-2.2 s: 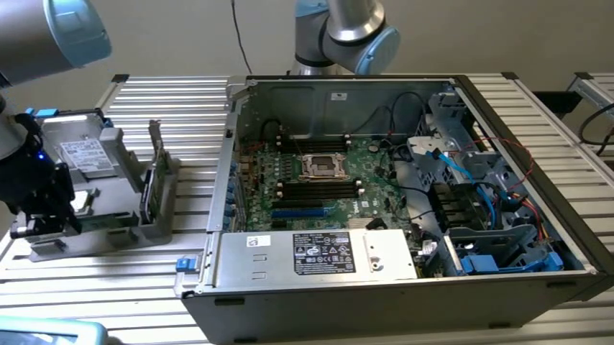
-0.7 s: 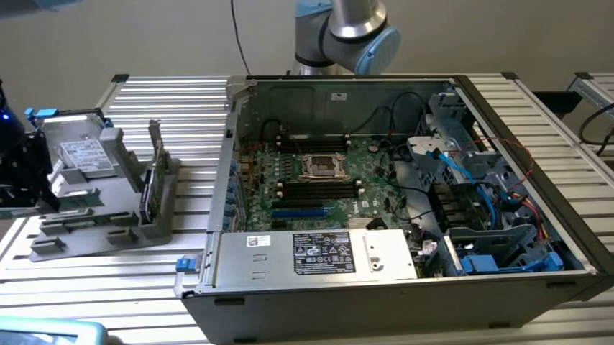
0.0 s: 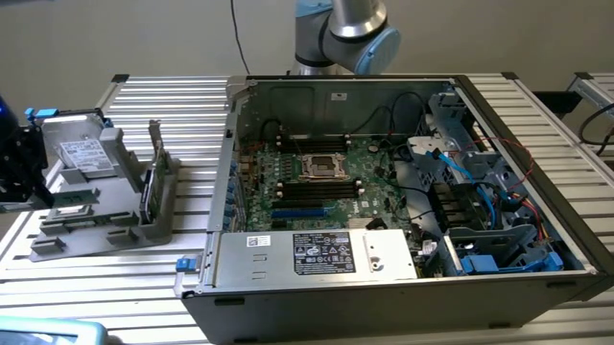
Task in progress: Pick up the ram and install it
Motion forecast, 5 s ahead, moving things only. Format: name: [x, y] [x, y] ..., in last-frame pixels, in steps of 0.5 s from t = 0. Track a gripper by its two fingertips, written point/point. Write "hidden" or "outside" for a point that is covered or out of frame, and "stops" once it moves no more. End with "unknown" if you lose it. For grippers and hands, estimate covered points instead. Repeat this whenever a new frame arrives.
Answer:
green RAM stick: [40, 202] [38, 195] [39, 186] [45, 174] [51, 163] [59, 152] [77, 147] [95, 141] [113, 135] [132, 132] [152, 129]
gripper: [46, 206]/[44, 209] [41, 202]/[40, 205] [33, 191]/[31, 194] [40, 179]/[38, 182] [50, 167]/[48, 170] [64, 156]/[62, 159] [80, 147]/[79, 150] [100, 142]/[98, 145] [120, 138]/[119, 142] [140, 135]/[140, 138] [160, 132]/[160, 135]

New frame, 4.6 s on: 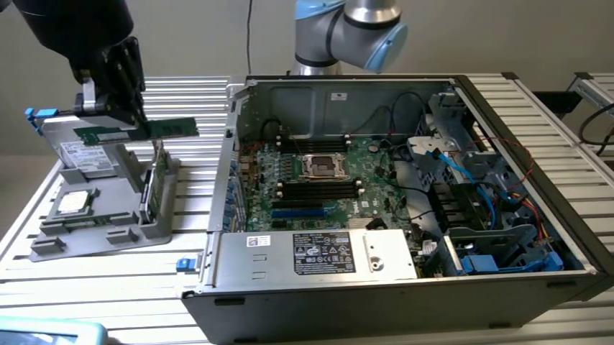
green RAM stick: [136, 131] [156, 128] [176, 124] [196, 120] [216, 116] [235, 115] [253, 114] [265, 116] [272, 119] [277, 121] [280, 122]
gripper: [144, 135]/[144, 138] [164, 131]/[163, 134] [184, 127]/[183, 130] [203, 122]/[203, 126] [222, 118]/[222, 122] [240, 117]/[240, 120] [258, 116]/[258, 119] [271, 118]/[271, 121] [275, 121]/[276, 124] [279, 122]/[279, 125] [282, 124]/[282, 127]

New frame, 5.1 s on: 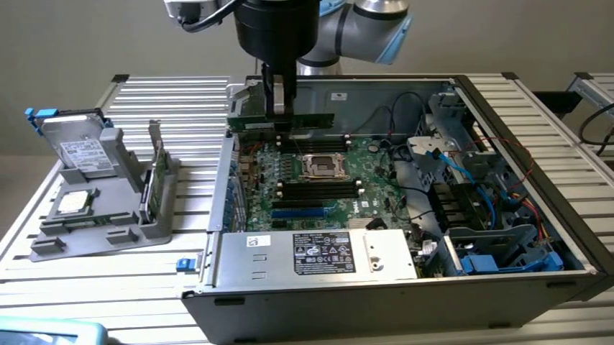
green RAM stick: [281, 123] [289, 125] [300, 127] [312, 129] [320, 130] [323, 131] [326, 132] [328, 135] [328, 139] stops
gripper: [284, 124]/[284, 127] [293, 127]/[293, 130] [304, 130]/[304, 133] [316, 131]/[316, 134] [323, 131]/[324, 134] [328, 131]/[328, 134] [328, 133]/[329, 135] [328, 136]/[328, 138] [328, 139]/[328, 142] stops

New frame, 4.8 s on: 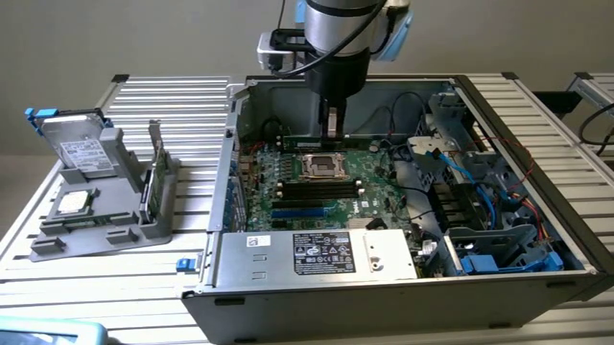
green RAM stick: [327, 143] [327, 143] [327, 143] [326, 143] [326, 143] [326, 145] [326, 147] [326, 148] [324, 152] [322, 155] [320, 159]
gripper: [327, 144]/[327, 146] [326, 144]/[326, 146] [326, 144]/[326, 147] [326, 144]/[326, 147] [326, 144]/[326, 147] [327, 146]/[327, 149] [326, 148]/[327, 150] [326, 149]/[326, 152] [326, 151]/[327, 154] [322, 155]/[322, 157] [320, 159]/[320, 161]

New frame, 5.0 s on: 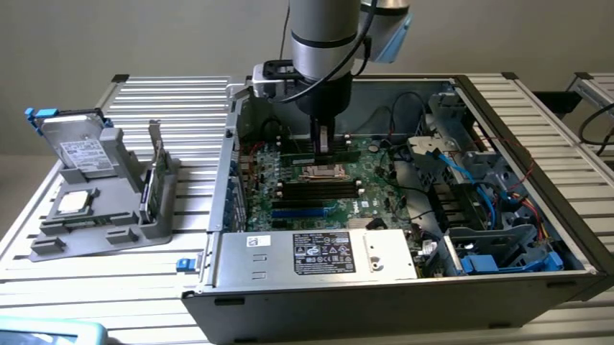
green RAM stick: [320, 159] [322, 164] [323, 168] [324, 173] [325, 177] [324, 180] [322, 182] stops
gripper: [320, 159]/[320, 161] [320, 162]/[320, 164] [322, 165]/[323, 167] [324, 169]/[324, 172] [325, 176]/[325, 178] [324, 180]/[324, 183] stops

